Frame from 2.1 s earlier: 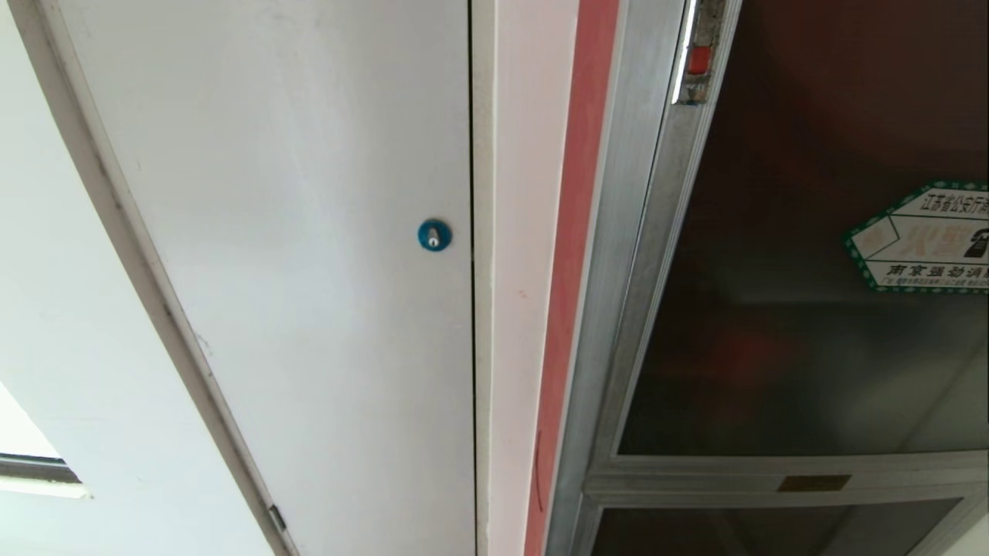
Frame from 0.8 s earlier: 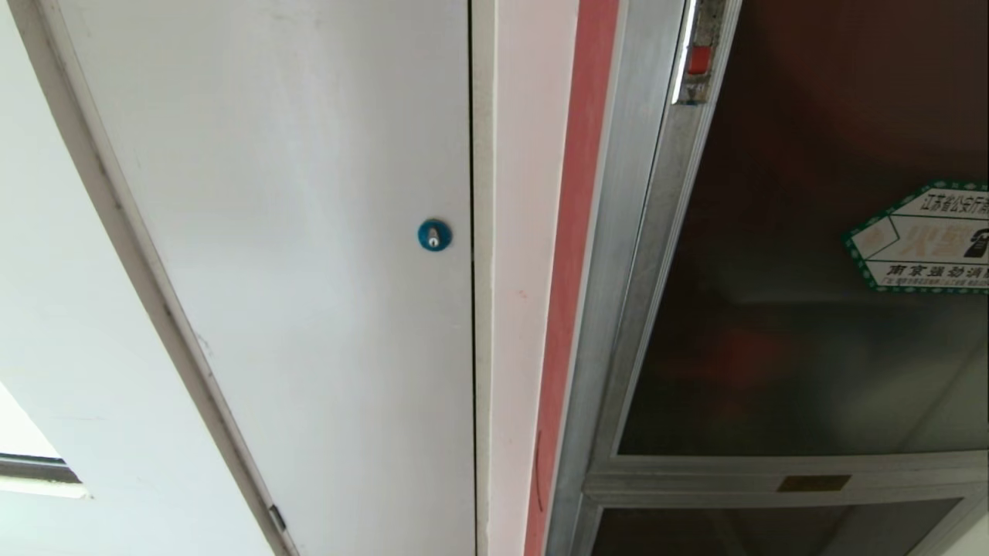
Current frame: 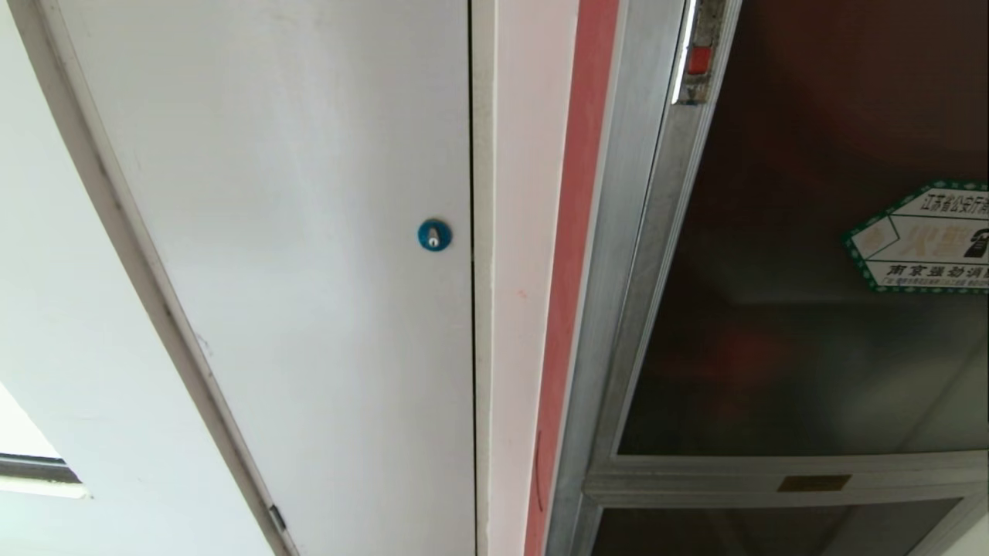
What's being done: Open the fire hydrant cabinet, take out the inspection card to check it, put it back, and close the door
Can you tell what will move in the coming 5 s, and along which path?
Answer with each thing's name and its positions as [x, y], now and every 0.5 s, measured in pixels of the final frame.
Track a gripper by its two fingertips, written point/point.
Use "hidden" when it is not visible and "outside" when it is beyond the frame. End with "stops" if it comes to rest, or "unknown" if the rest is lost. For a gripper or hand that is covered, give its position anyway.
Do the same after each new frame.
right gripper: outside outside [966, 218]/[958, 212] [896, 163]/[889, 157] [779, 72]/[775, 66] [709, 29]/[707, 23] [693, 42]/[691, 35] [688, 56]/[687, 50] [685, 71]/[685, 64] [700, 75]/[698, 70] [729, 96]/[729, 92]

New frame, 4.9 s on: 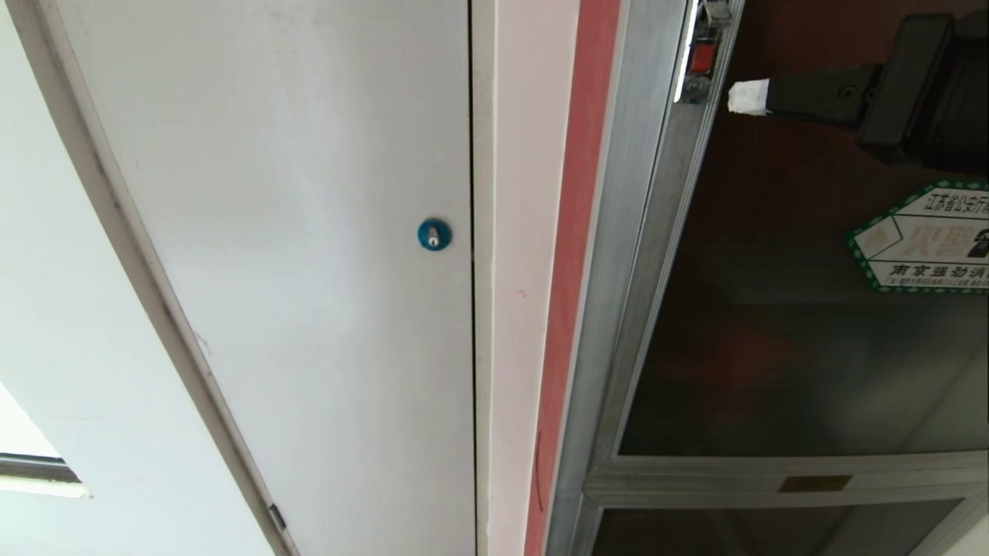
right gripper: [732, 99]/[731, 94] [708, 79]/[716, 75] [721, 73]/[750, 69] [686, 54]/[768, 54] [668, 23]/[788, 25] [658, 23]/[786, 21] [691, 16]/[754, 14] [697, 18]/[725, 12] [726, 13]/[752, 8] [754, 8]/[779, 4] [777, 8]/[800, 5]

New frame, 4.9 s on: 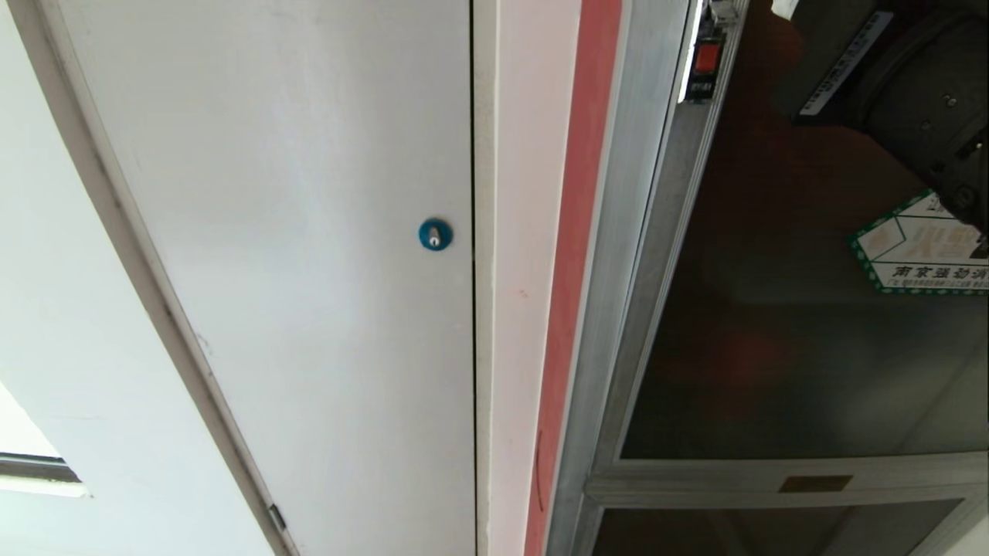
right gripper: [779, 3]/[802, 0] [766, 39]/[788, 35] [700, 59]/[780, 54] [668, 30]/[793, 31] [678, 26]/[771, 24] [692, 24]/[745, 18] [703, 22]/[728, 13] [715, 19]/[738, 10] [737, 16]/[761, 7] [748, 16]/[772, 7] [746, 21]/[786, 14]

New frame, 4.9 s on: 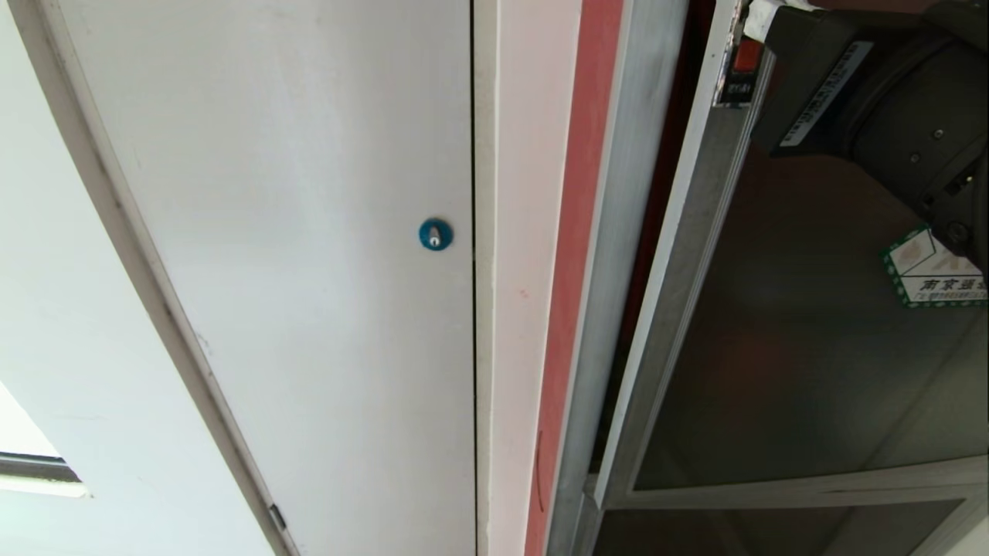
right gripper: [753, 19]/[777, 11] [726, 28]/[809, 23] [719, 55]/[844, 50] [827, 112]/[911, 104] outside outside outside outside outside outside outside

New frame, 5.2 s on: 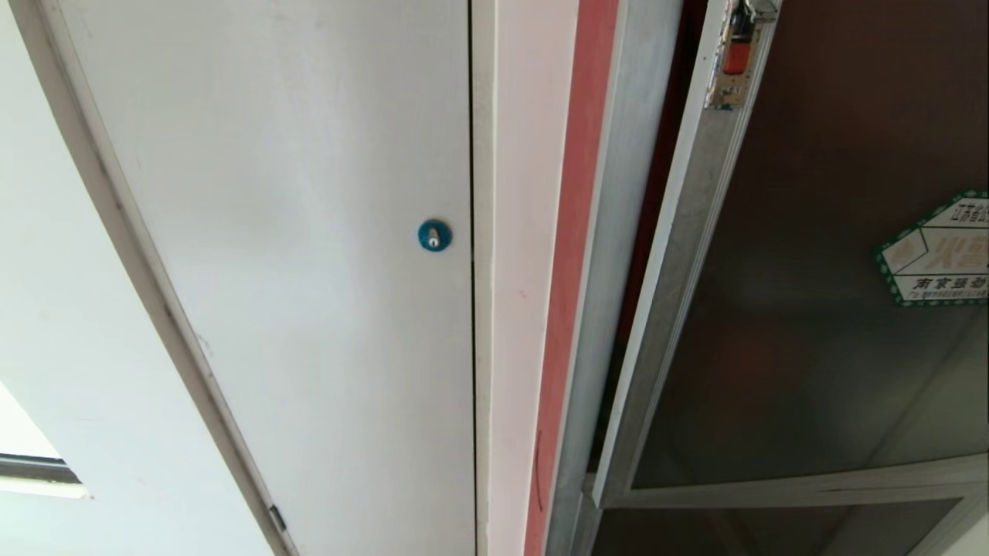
glass cabinet door with metal frame: [828, 258] [828, 258] [828, 258] [828, 258] [828, 258] [828, 258] [828, 258] [839, 271] [853, 290] [867, 308] [916, 423]
left gripper: outside [182, 422]/[185, 432] [372, 341]/[374, 348] [522, 297]/[524, 303] [591, 305]/[592, 311] [614, 306]/[615, 312] [622, 305]/[622, 310] [643, 330]/[643, 335] [669, 365]/[668, 370] [695, 399]/[693, 405] [803, 473]/[801, 482]

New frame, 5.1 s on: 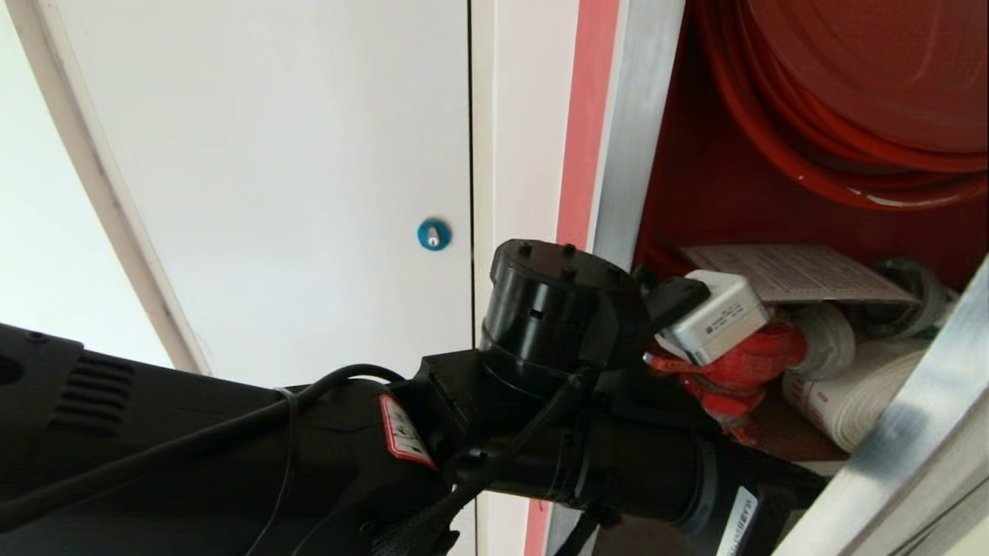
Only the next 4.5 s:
glass cabinet door with metal frame: [932, 460] [969, 527] stops
left gripper: [838, 496]/[835, 505] outside outside outside outside [659, 418]/[658, 426] [465, 344]/[465, 351] [285, 334]/[286, 341] [107, 382]/[112, 390] [96, 466]/[102, 476]

